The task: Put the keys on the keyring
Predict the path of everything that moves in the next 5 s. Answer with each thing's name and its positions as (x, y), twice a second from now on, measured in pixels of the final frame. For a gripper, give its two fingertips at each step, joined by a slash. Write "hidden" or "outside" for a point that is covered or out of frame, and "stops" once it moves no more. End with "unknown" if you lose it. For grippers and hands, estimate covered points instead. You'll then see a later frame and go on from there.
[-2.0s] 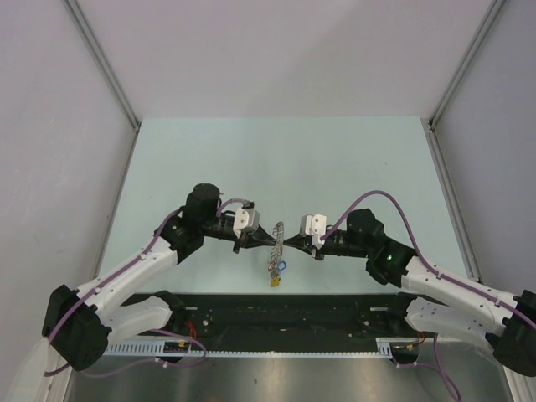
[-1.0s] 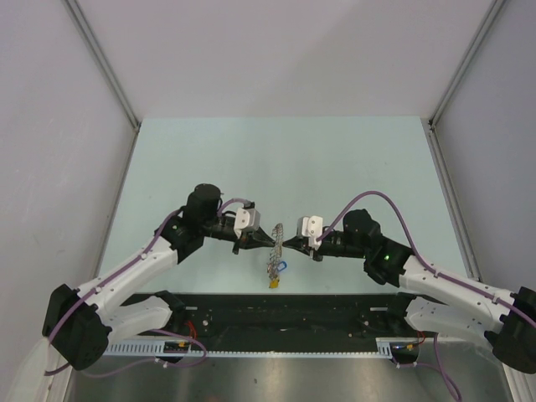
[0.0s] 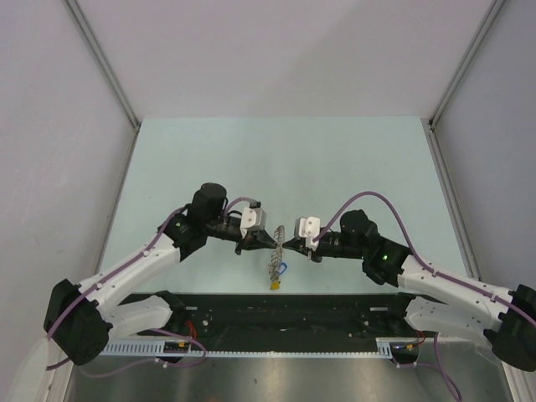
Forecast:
large metal keyring with tagged keys: (277, 254) (274, 254) (272, 255) (274, 252) (273, 244) (274, 240) (275, 243) (275, 241) stops
robot's left gripper: (277, 246)/(277, 246) (275, 246)/(275, 246) (274, 248)/(274, 248) (275, 245)/(275, 245) (273, 236)/(273, 236) stops
robot's right gripper: (282, 245)/(282, 245) (279, 243)/(279, 243) (277, 245)/(277, 245) (278, 245)/(278, 245) (278, 238)/(278, 238) (277, 238)/(277, 236) (278, 237)/(280, 230) (278, 236)/(281, 226) (278, 236)/(281, 225) (277, 234)/(279, 228) (275, 231)/(275, 231)

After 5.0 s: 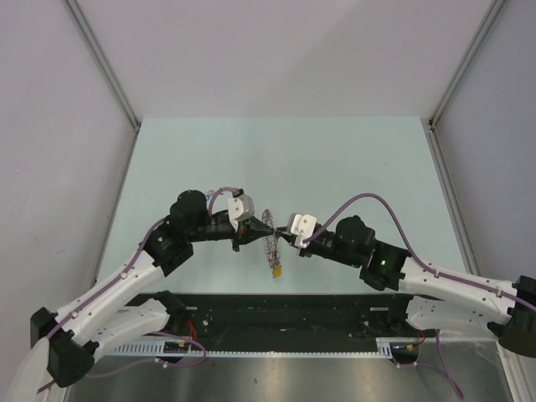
large metal keyring with tagged keys: (271, 240) (280, 248) (271, 258) (271, 260) (272, 260) (272, 255) (270, 246) (267, 240) (264, 240) (271, 245) (275, 250)
robot's left gripper: (273, 231)/(273, 231) (270, 226)/(272, 237) (270, 232)/(271, 243) (273, 241)/(274, 245) (274, 245)/(274, 245) (274, 235)/(274, 235) (270, 231)/(270, 231) (263, 228)/(263, 228) (259, 225)/(259, 225) (248, 218)/(254, 224) (260, 220)/(266, 236)
robot's right gripper: (275, 231)/(276, 230) (278, 235)/(278, 235) (275, 239)/(275, 239) (273, 243)/(273, 243) (274, 244)/(274, 244) (281, 237)/(281, 237) (277, 237)/(277, 237) (270, 232)/(270, 232) (263, 232)/(263, 232) (272, 231)/(272, 231) (273, 236)/(273, 236)

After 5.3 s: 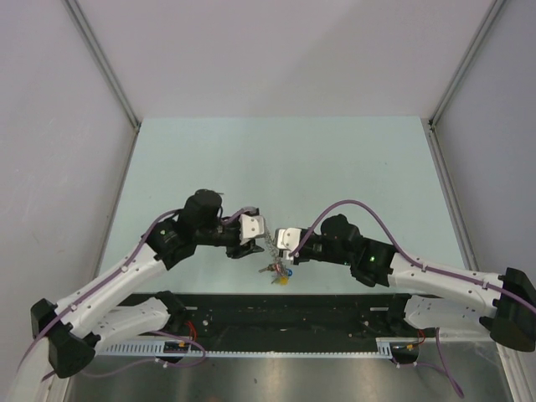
large metal keyring with tagged keys: (274, 253) (275, 255) (275, 257) (275, 259) (276, 260) (274, 254) (272, 247) (281, 230) (307, 187) (312, 189) (312, 216)
robot's left gripper: (262, 234)/(264, 249) (271, 240)/(270, 248) (274, 246)/(274, 246) (275, 243)/(274, 248) (274, 246)/(274, 246) (274, 236)/(274, 236) (270, 229)/(270, 229) (236, 187)/(256, 205) (186, 179)/(212, 178) (169, 181)/(197, 178) (147, 198)/(178, 194)
robot's right gripper: (274, 240)/(274, 240) (273, 242)/(273, 242) (273, 242)/(273, 242) (276, 242)/(276, 242) (276, 243)/(276, 243) (281, 237)/(281, 237) (273, 236)/(273, 236) (282, 219)/(282, 219) (315, 156)/(315, 156) (315, 208)/(315, 208) (309, 215)/(334, 206)

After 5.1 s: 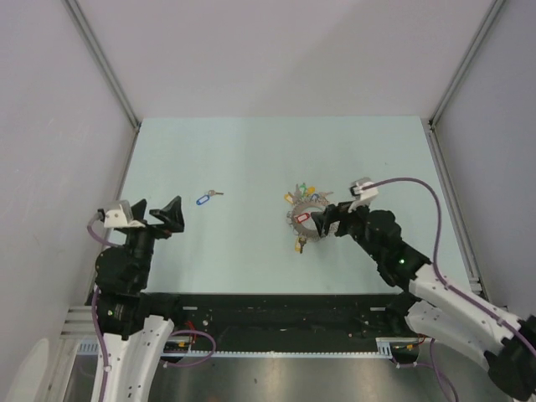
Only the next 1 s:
robot's right gripper: (313, 213)/(338, 204) (387, 200)/(421, 197) (394, 210)/(431, 208)

